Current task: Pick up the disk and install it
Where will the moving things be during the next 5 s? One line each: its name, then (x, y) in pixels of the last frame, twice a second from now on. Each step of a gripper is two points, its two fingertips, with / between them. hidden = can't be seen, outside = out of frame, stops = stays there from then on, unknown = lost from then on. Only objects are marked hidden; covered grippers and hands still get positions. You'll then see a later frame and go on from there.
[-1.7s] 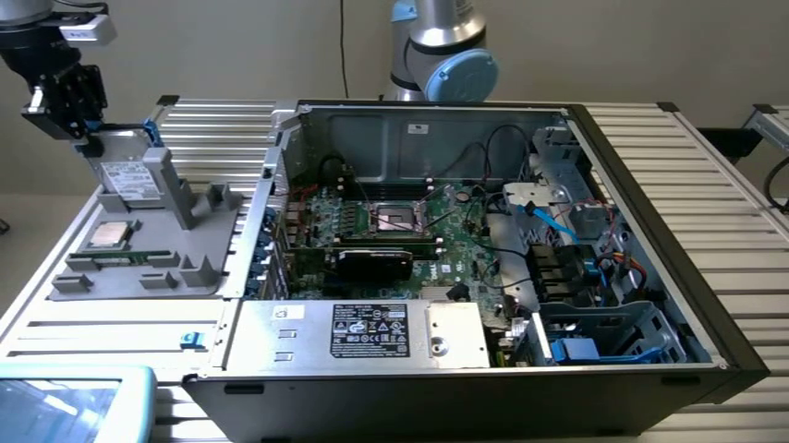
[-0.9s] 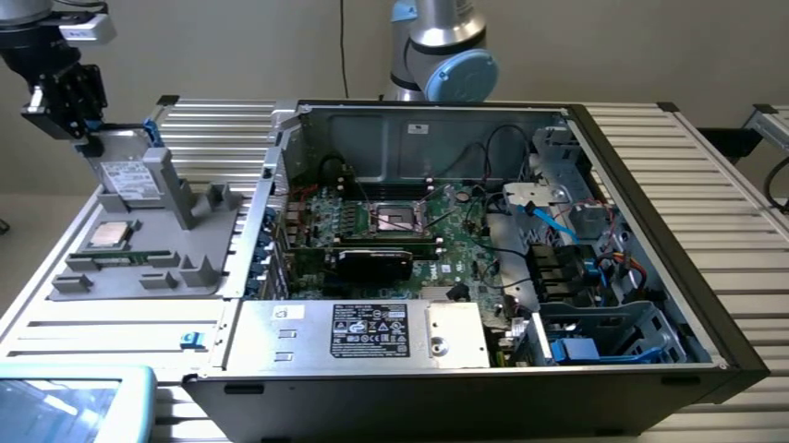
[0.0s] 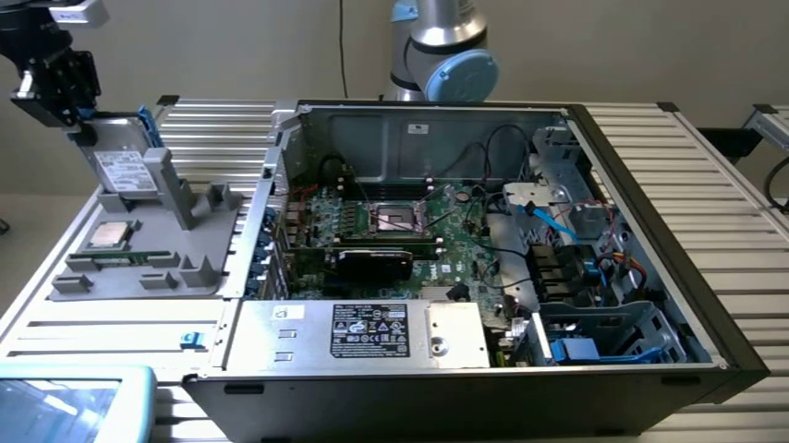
hard disk in blue caddy: (123, 158) (121, 154) (118, 149) (114, 143) (111, 135) (106, 125) (99, 112) (92, 100) (87, 89) (84, 85) (93, 82)
gripper: (78, 145)/(87, 134) (75, 141)/(84, 130) (72, 136)/(82, 125) (68, 130)/(78, 119) (63, 121)/(73, 110) (56, 110)/(67, 99) (46, 95)/(58, 85) (38, 82)/(50, 72) (28, 67)/(41, 56) (27, 65)/(40, 55) (36, 64)/(48, 54)

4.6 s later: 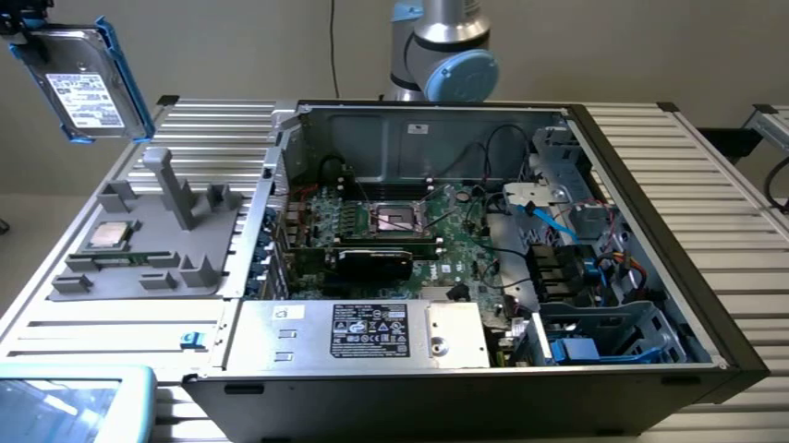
hard disk in blue caddy: (84, 84) (95, 82) (107, 74) (118, 59) (131, 46) (142, 39) (153, 36) (164, 36) (182, 36) (192, 23) (201, 16)
gripper: (27, 65)/(40, 55) (39, 63)/(52, 53) (53, 53)/(66, 43) (62, 34)/(74, 25) (74, 18)/(86, 9) (89, 9)/(100, 1) (90, 9)/(101, 1) (111, 10)/(121, 1) (131, 8)/outside outside outside

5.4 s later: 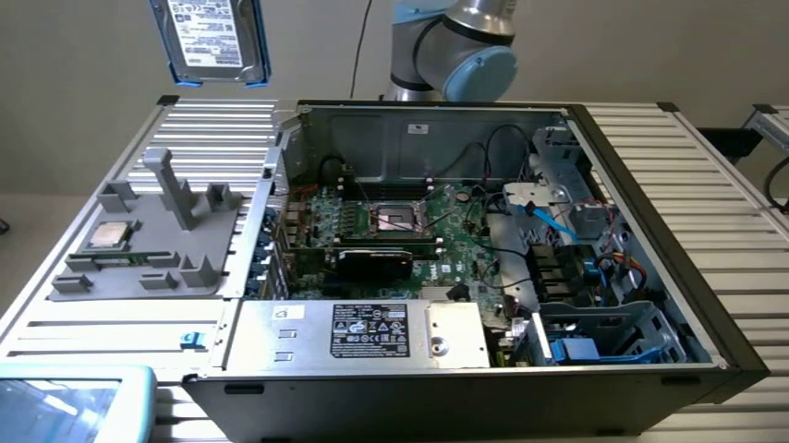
hard disk in blue caddy: (210, 15) (216, 17) (219, 18) (221, 18) (229, 21) (238, 23) (247, 25) (256, 27) (274, 30) (294, 34) (315, 37)
gripper: outside outside outside outside outside outside outside outside outside (251, 0)/outside (273, 4)/outside

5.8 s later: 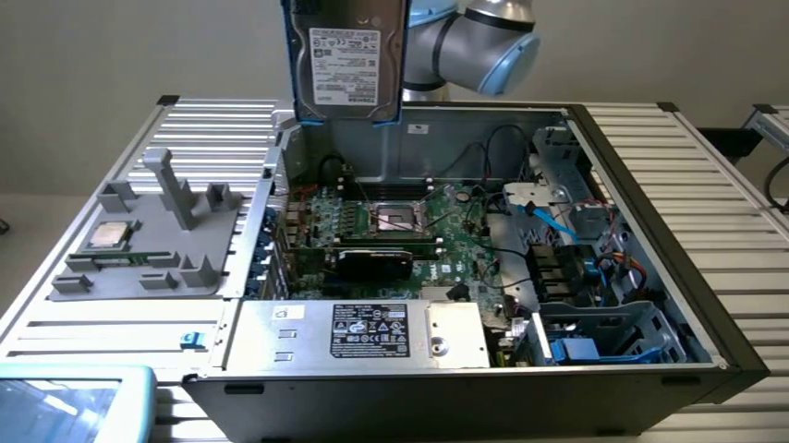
hard disk in blue caddy: (348, 43) (365, 49) (382, 56) (399, 62) (415, 70) (432, 78) (447, 86) (459, 94) (463, 97) (475, 102) (491, 109)
gripper: (303, 12)/(306, 1) (321, 18)/(322, 7) (338, 25)/(338, 13) (355, 32)/(355, 19) (373, 40)/(372, 26) (389, 48)/(386, 34) (403, 57)/(399, 42) (417, 66)/(413, 50) (417, 67)/(413, 50) (427, 72)/(422, 54) (449, 83)/(442, 64)

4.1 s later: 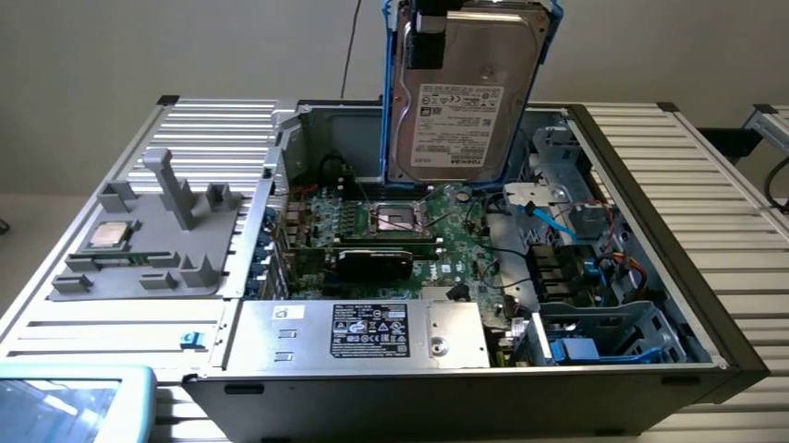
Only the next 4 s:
hard disk in blue caddy: (464, 97) (478, 103) (496, 111) (519, 120) (542, 129) (567, 138) (595, 148) (619, 158) (640, 167)
gripper: (417, 67)/(413, 50) (431, 74)/(426, 56) (453, 84)/(446, 66) (479, 94)/(470, 74) (505, 103)/(493, 82) (532, 113)/(519, 90) (563, 124)/(547, 100) (586, 136)/(567, 111) (611, 147)/(590, 120)

